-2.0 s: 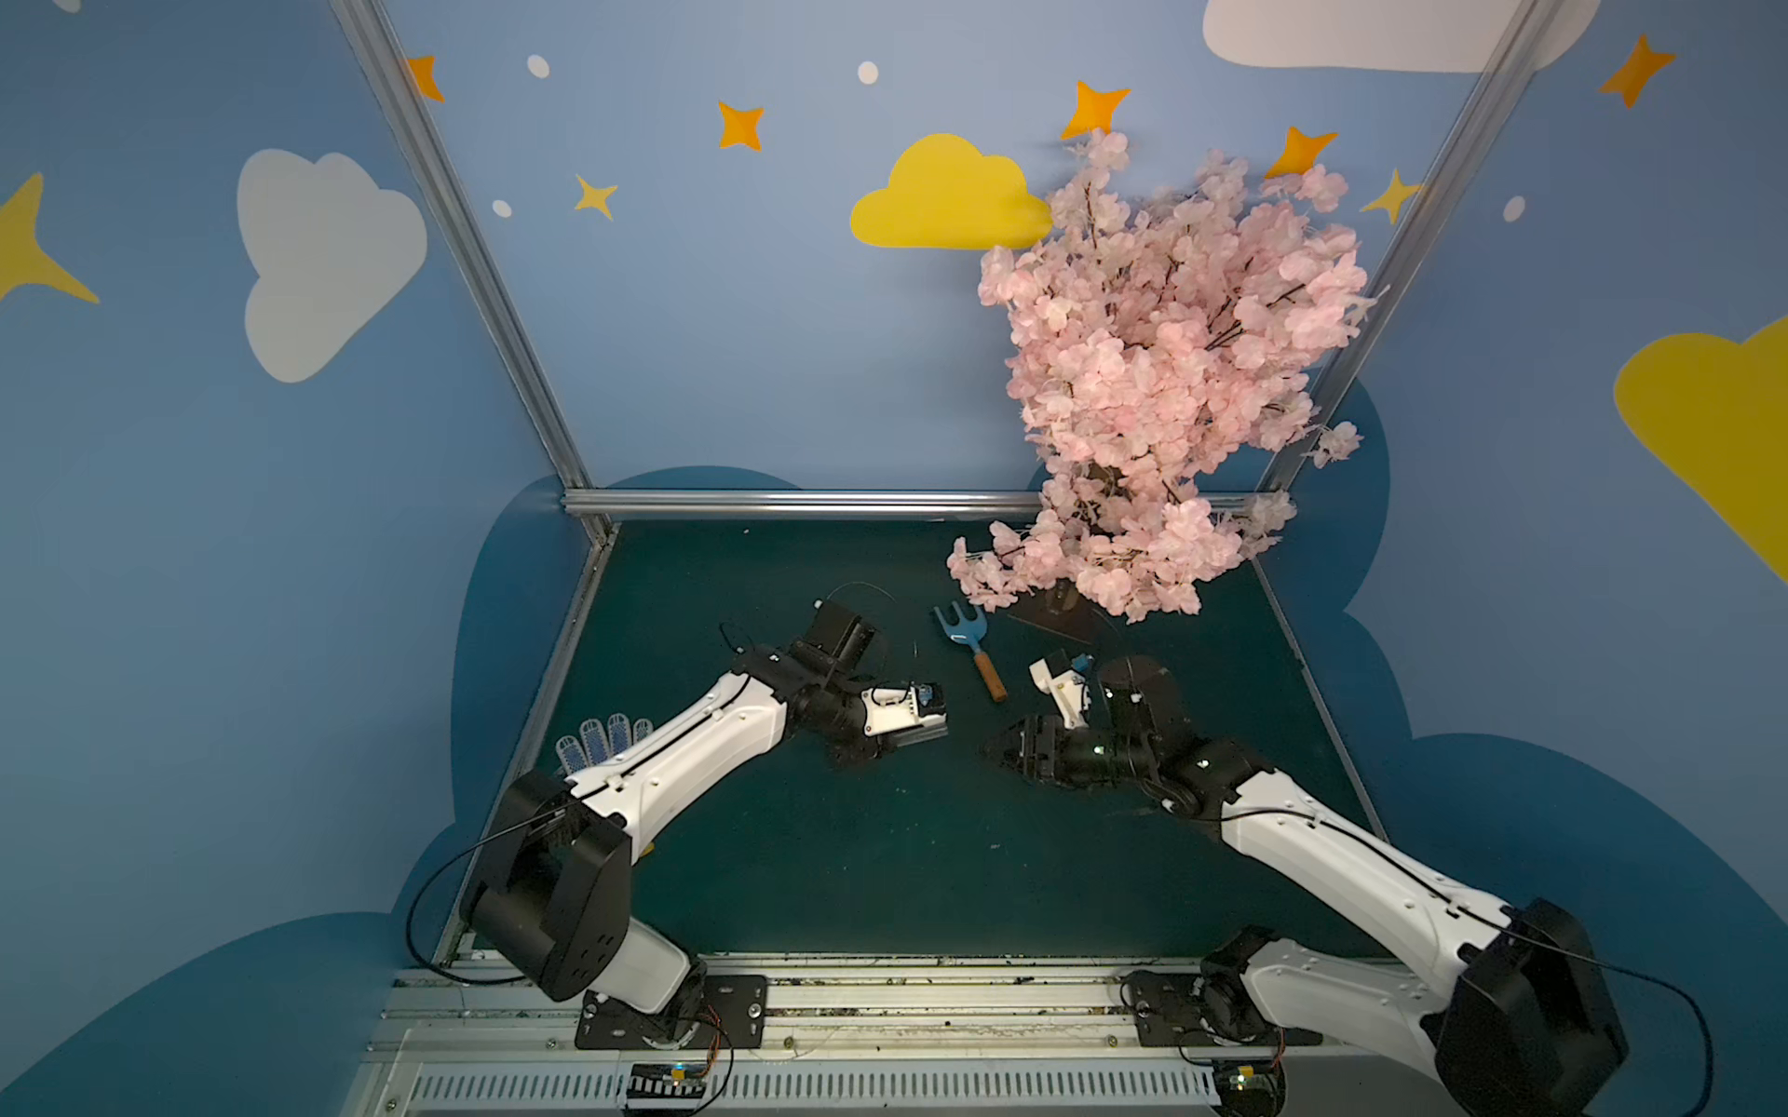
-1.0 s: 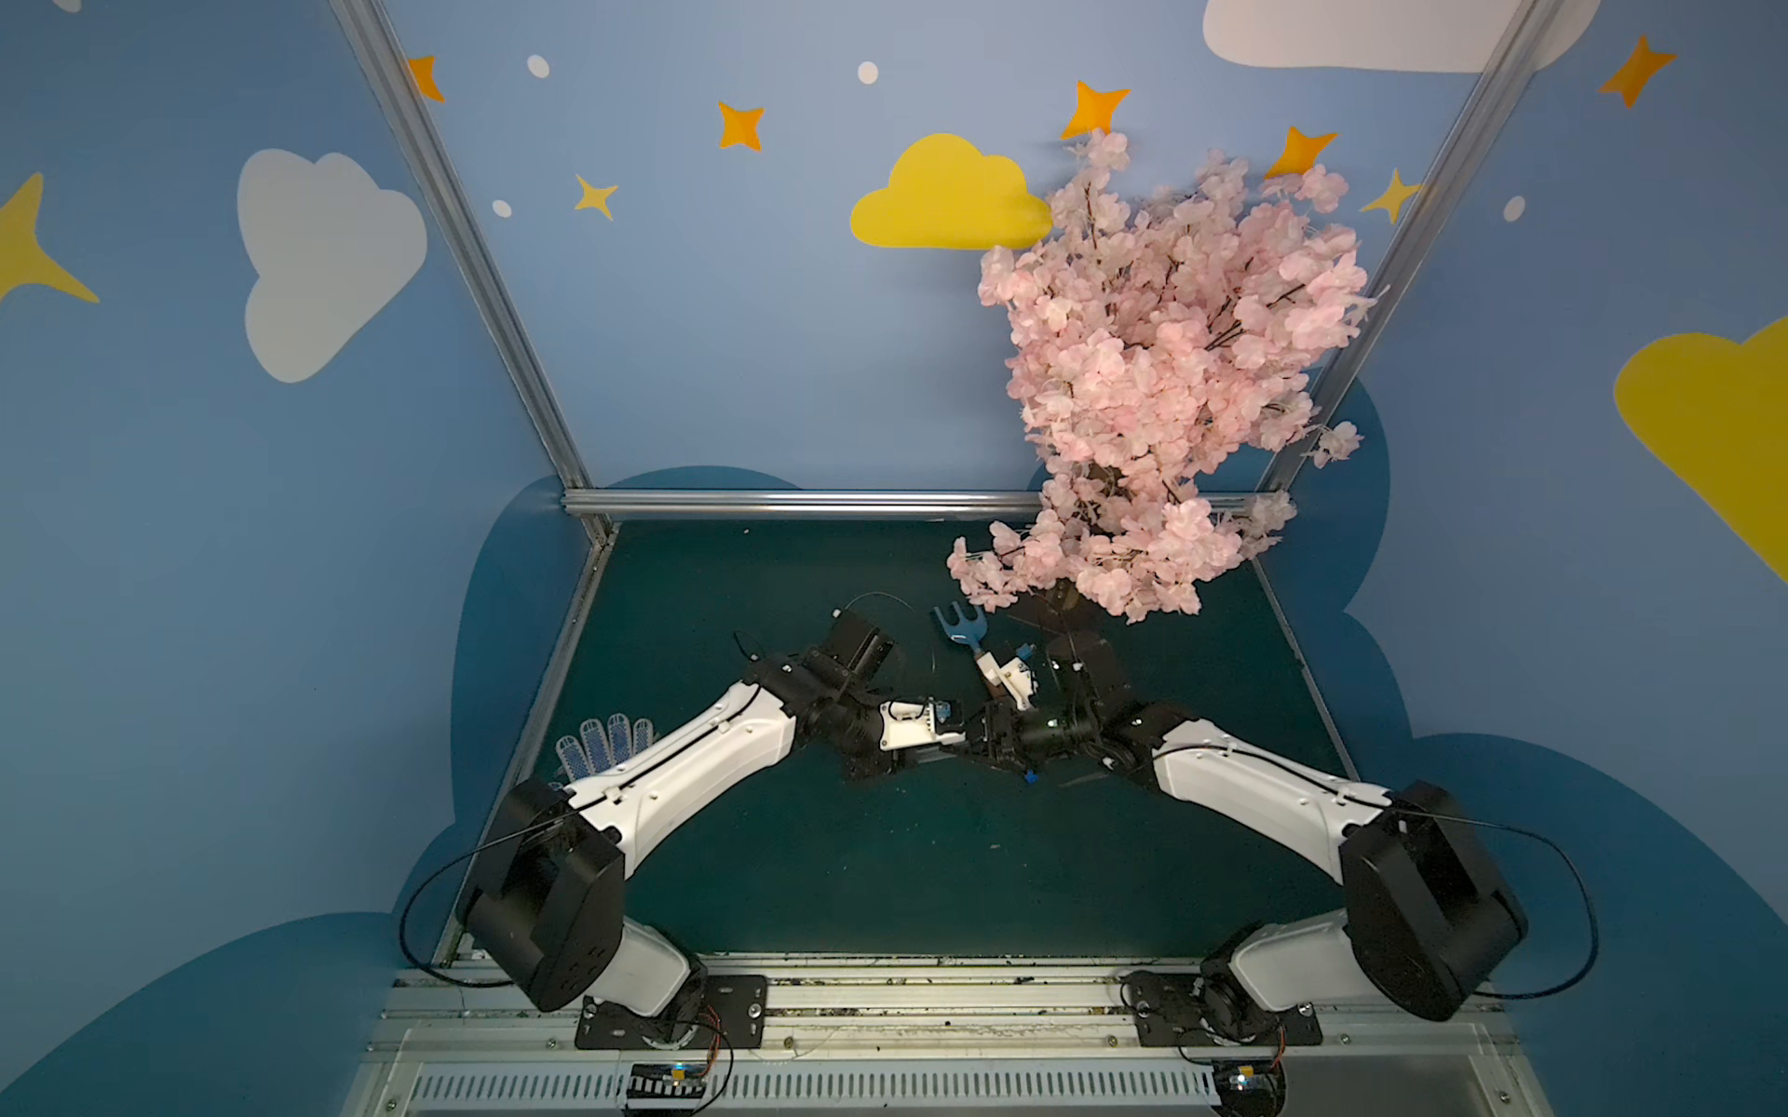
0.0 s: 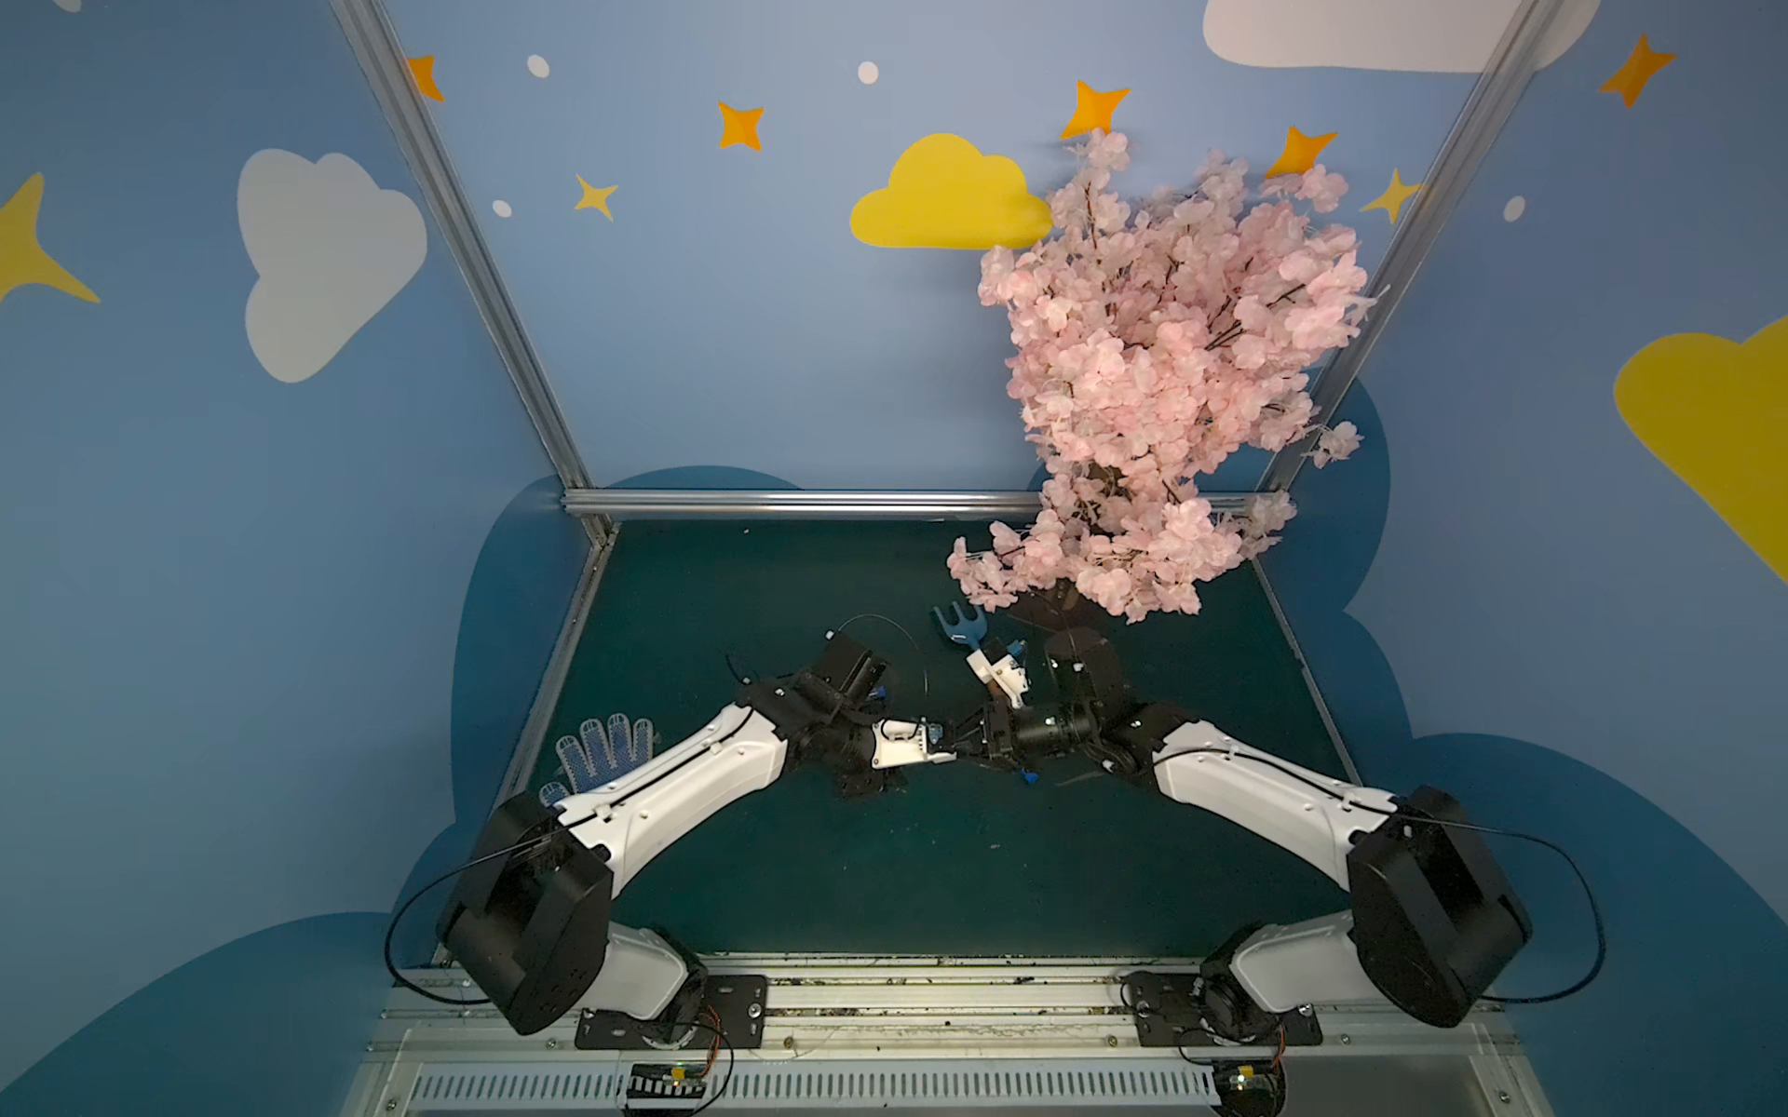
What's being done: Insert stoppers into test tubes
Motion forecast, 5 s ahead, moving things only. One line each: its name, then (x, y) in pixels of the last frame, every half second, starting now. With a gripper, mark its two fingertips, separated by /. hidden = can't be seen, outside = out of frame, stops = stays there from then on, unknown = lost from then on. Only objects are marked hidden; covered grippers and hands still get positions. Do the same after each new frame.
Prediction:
clear test tube: (900, 760) (901, 757) (899, 756) (890, 754) (887, 754) (884, 754) (878, 756) (862, 763) (843, 774) stops
small blue stopper: (1028, 776) (1028, 776) (1028, 776) (1028, 776) hidden hidden hidden hidden hidden hidden (964, 818)
left gripper: (886, 776)/(883, 754) (886, 771)/(883, 751) (881, 770)/(877, 751) (871, 768)/(865, 751) (868, 768)/(862, 751) (866, 768)/(861, 751) (861, 771)/(856, 753) (848, 780)/(841, 761) (831, 790)/(823, 771) stops
right gripper: (942, 748)/(942, 734) (944, 746)/(944, 732) (970, 757)/(971, 741) (1019, 782)/(1022, 762) (1025, 787)/(1028, 768) (1026, 784)/(1033, 770) (1010, 797)/(1018, 786) (987, 815)/(996, 804) (970, 825)/(978, 814) stops

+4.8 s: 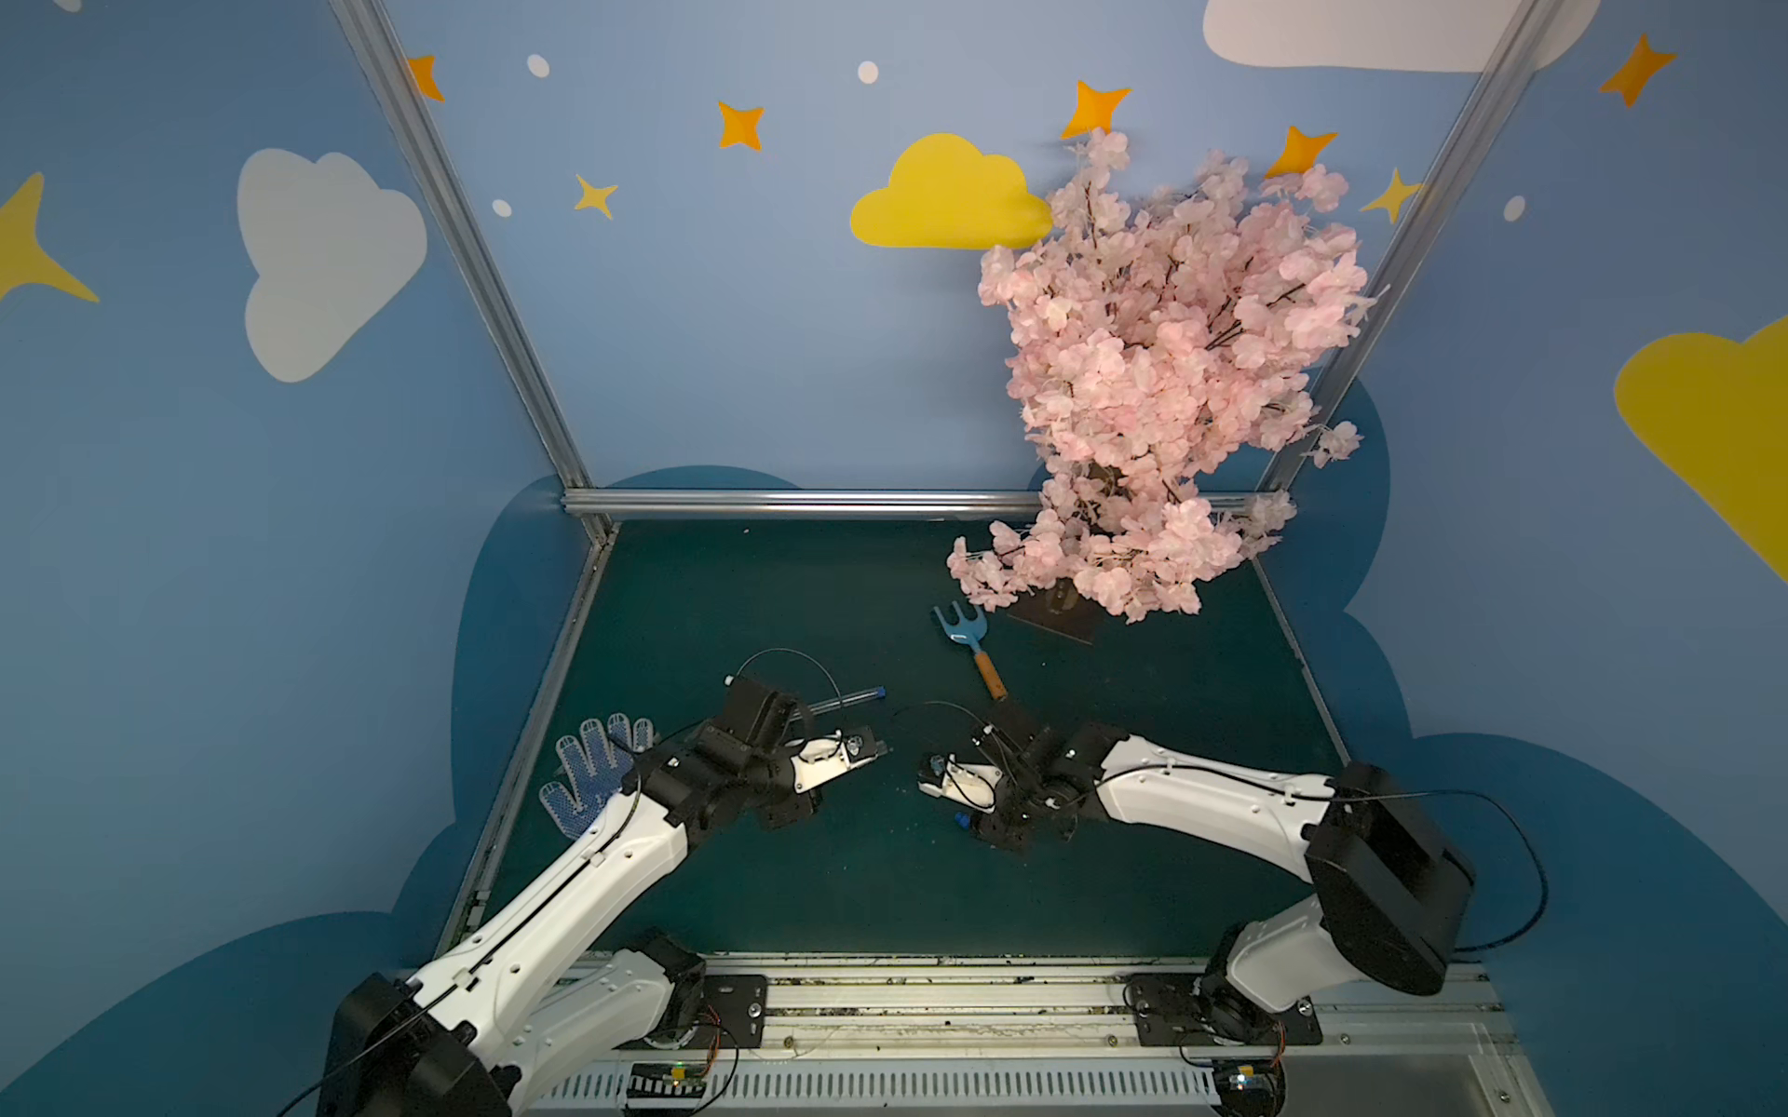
clear test tube: (832, 771) (830, 771) (830, 771) (830, 771) (830, 771) (844, 776) (869, 779) (886, 781) stops
left gripper: (821, 787)/(813, 768) (819, 787)/(811, 768) (819, 787)/(810, 768) (819, 787)/(810, 768) (819, 787)/(810, 768) (831, 789)/(826, 770) (853, 787)/(856, 767) (867, 783)/(875, 765) stops

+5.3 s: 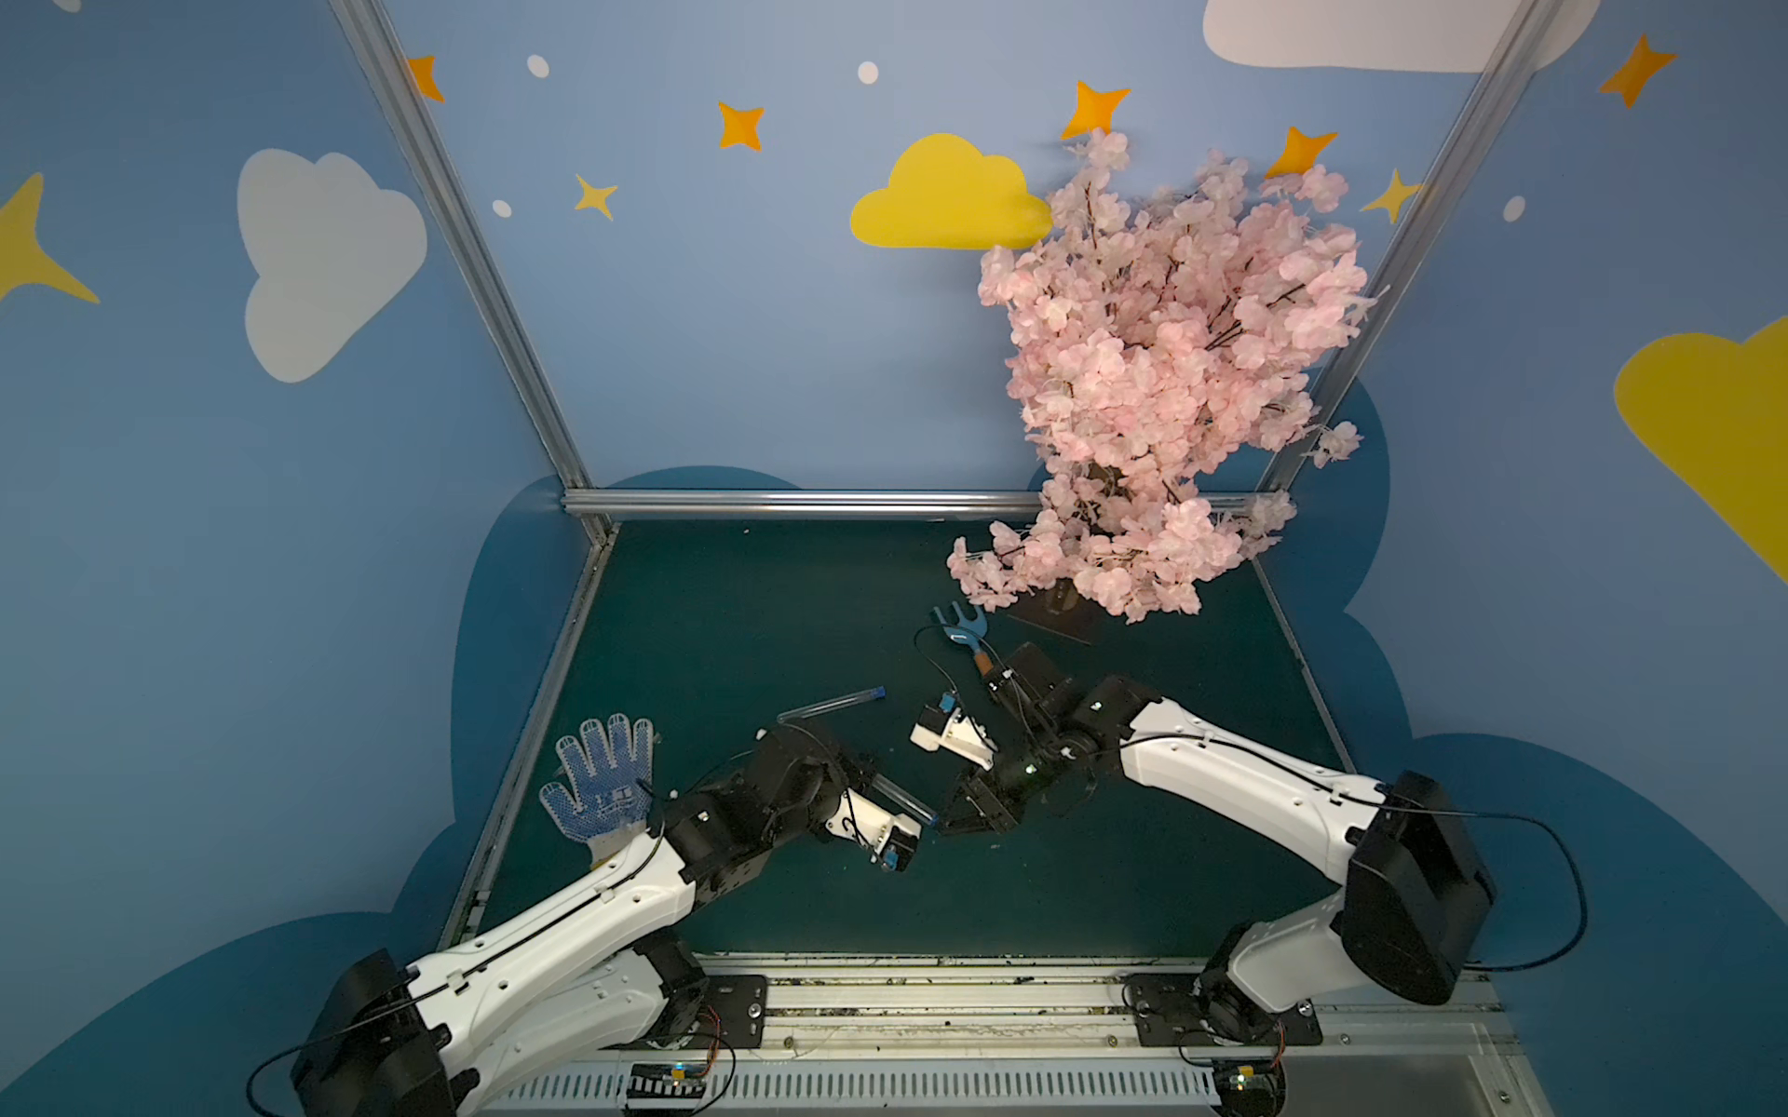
clear test tube: (883, 787) (893, 802) (897, 802) (898, 798) (901, 806) (907, 811) (907, 798) (911, 772) stops
small blue stopper: (933, 818) (943, 834) (947, 830) (949, 824) (954, 828) (960, 831) (962, 810) (967, 773) (972, 754) (968, 754) (958, 757)
left gripper: (863, 785)/(875, 771) (873, 801)/(884, 786) (877, 802)/(887, 785) (878, 798)/(887, 781) (882, 807)/(889, 790) (887, 813)/(893, 796) (886, 804)/(891, 785) (892, 782)/(891, 764) stops
right gripper: (936, 827)/(942, 815) (945, 842)/(951, 828) (946, 838)/(951, 824) (946, 832)/(952, 818) (950, 836)/(956, 821) (941, 810)/(946, 793) (964, 739)/(969, 725) (988, 741)/(991, 728) (992, 750)/(992, 739) (982, 748)/(982, 737) (972, 751)/(972, 740)

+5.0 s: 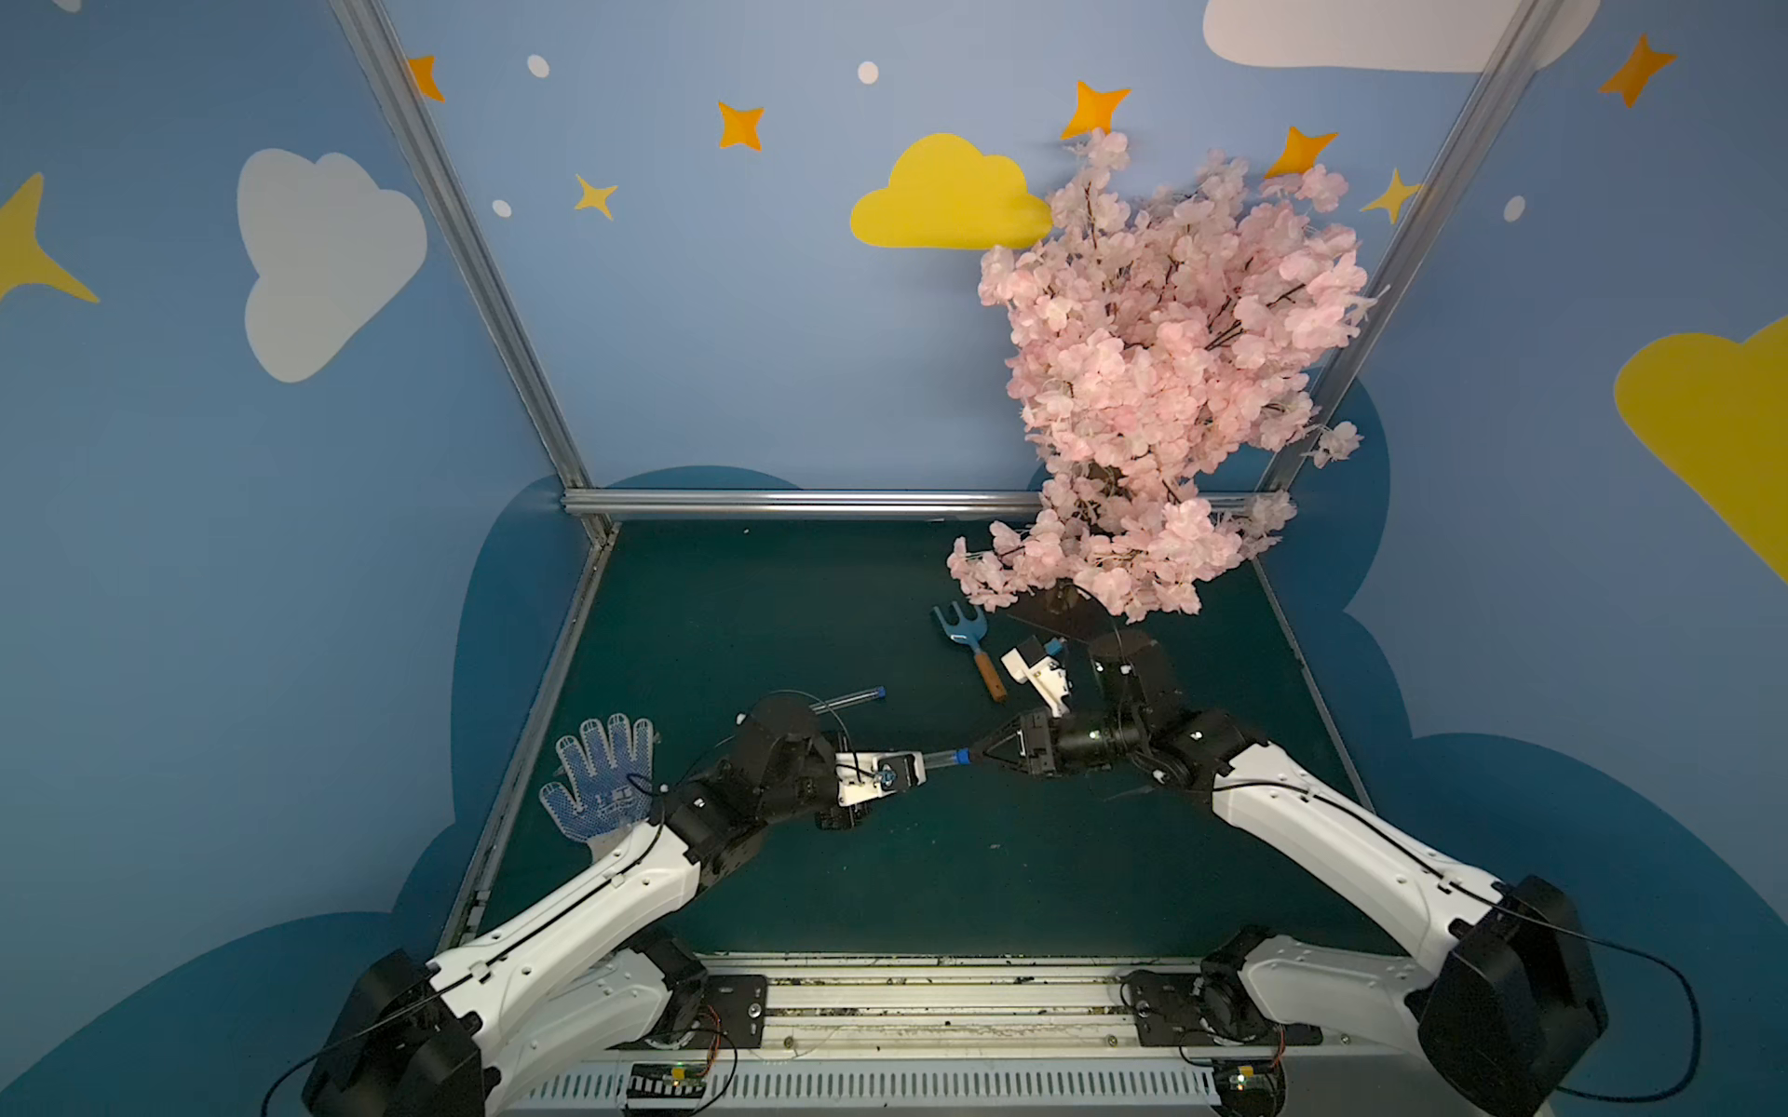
small blue stopper: (958, 757) (954, 755) (951, 746) (948, 733) (945, 718) (943, 711) (940, 707) (939, 702) (939, 699) (944, 710) (957, 726)
right gripper: (972, 751)/(972, 740) (963, 749)/(963, 738) (955, 740)/(955, 729) (953, 727)/(953, 716) (951, 712)/(951, 701) (948, 705)/(948, 694) (946, 701)/(946, 690) (943, 695)/(943, 684) (942, 691)/(942, 680) (948, 701)/(948, 690) (986, 719)/(986, 708)

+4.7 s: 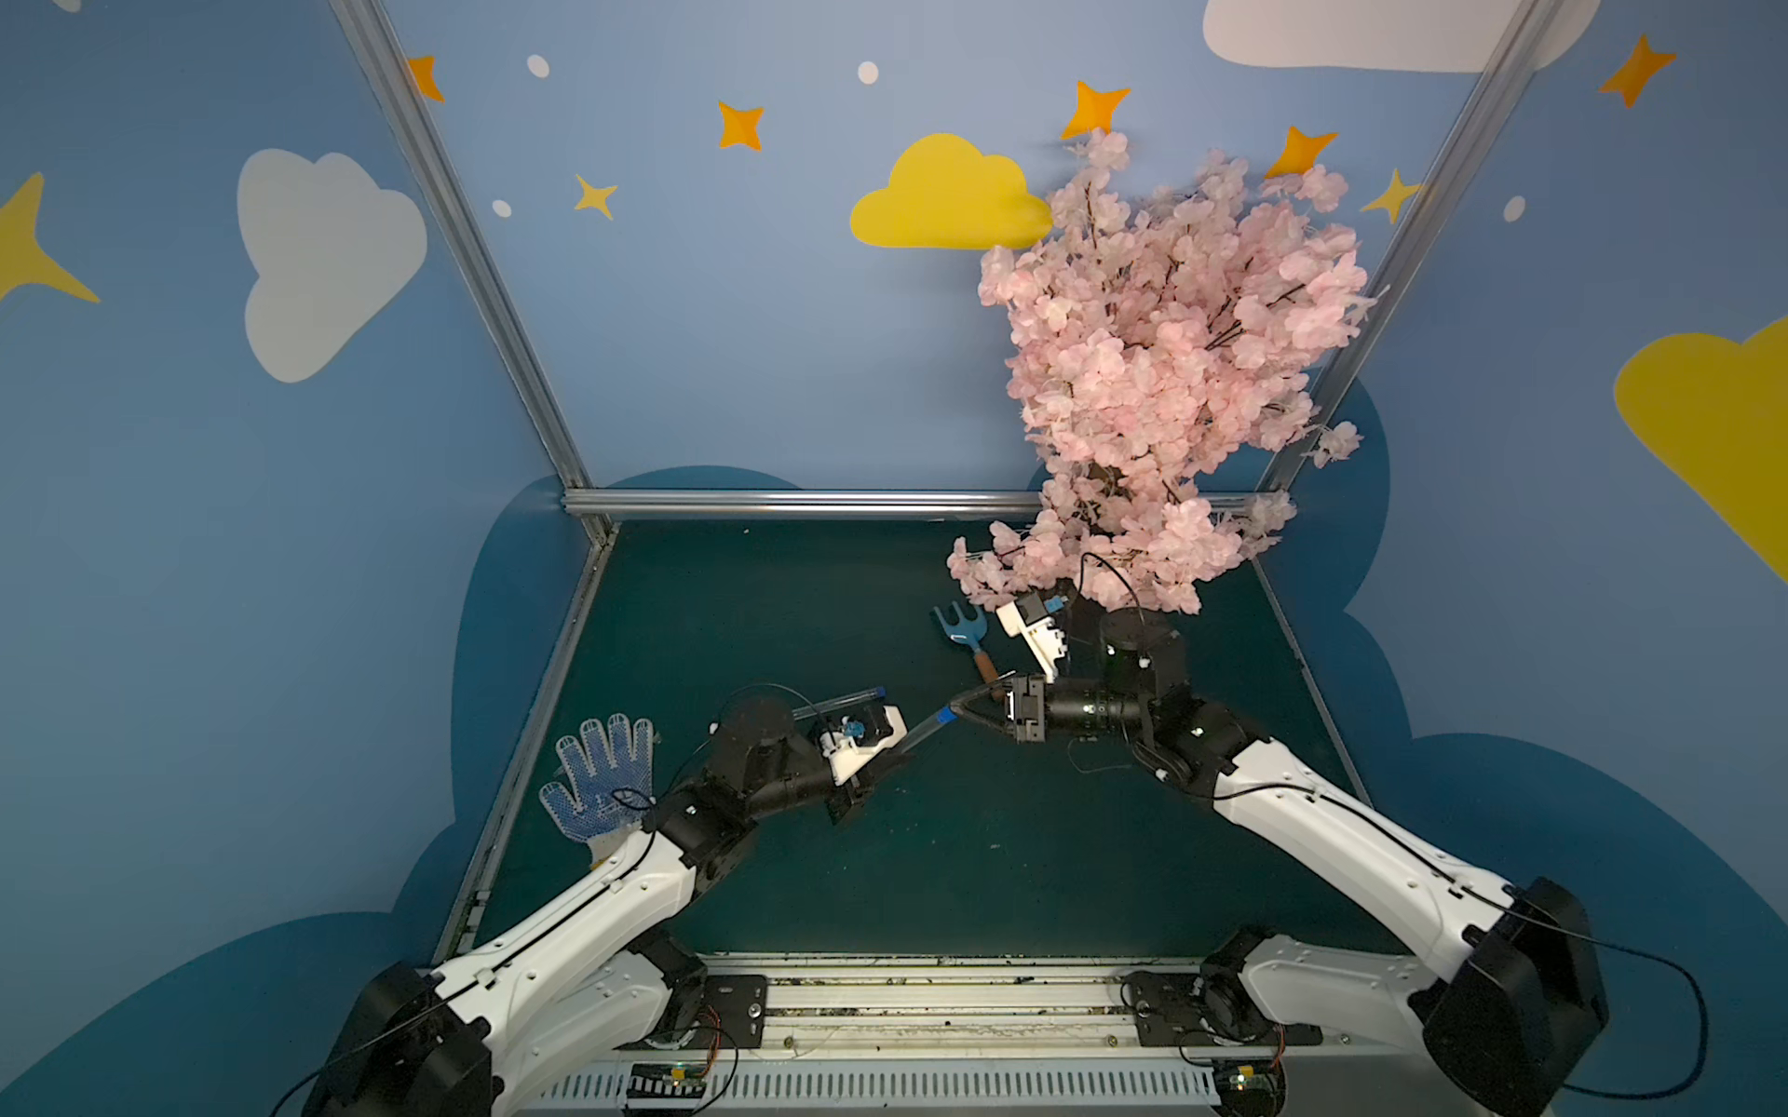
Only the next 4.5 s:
clear test tube: (902, 746) (913, 748) (883, 785) stops
small blue stopper: (947, 718) (964, 732) (936, 779) stops
left gripper: (894, 762)/(883, 748) (897, 765)/(891, 746) (869, 796)/(866, 779) (863, 788)/(860, 770) (865, 794)/(858, 765) (876, 801)/(860, 763) (781, 723)/(774, 687) (748, 733)/(742, 697) (756, 719)/(751, 685) (760, 720)/(754, 687)
right gripper: (953, 709)/(953, 698) (1009, 726)/(1009, 715) (1017, 748)/(1017, 737) (1017, 757)/(1017, 746) (1025, 756)/(1026, 744) (1067, 746)/(1070, 730) (1166, 751)/(1175, 713) (1163, 728)/(1166, 689) (1144, 726)/(1144, 682) (1137, 726)/(1137, 690)

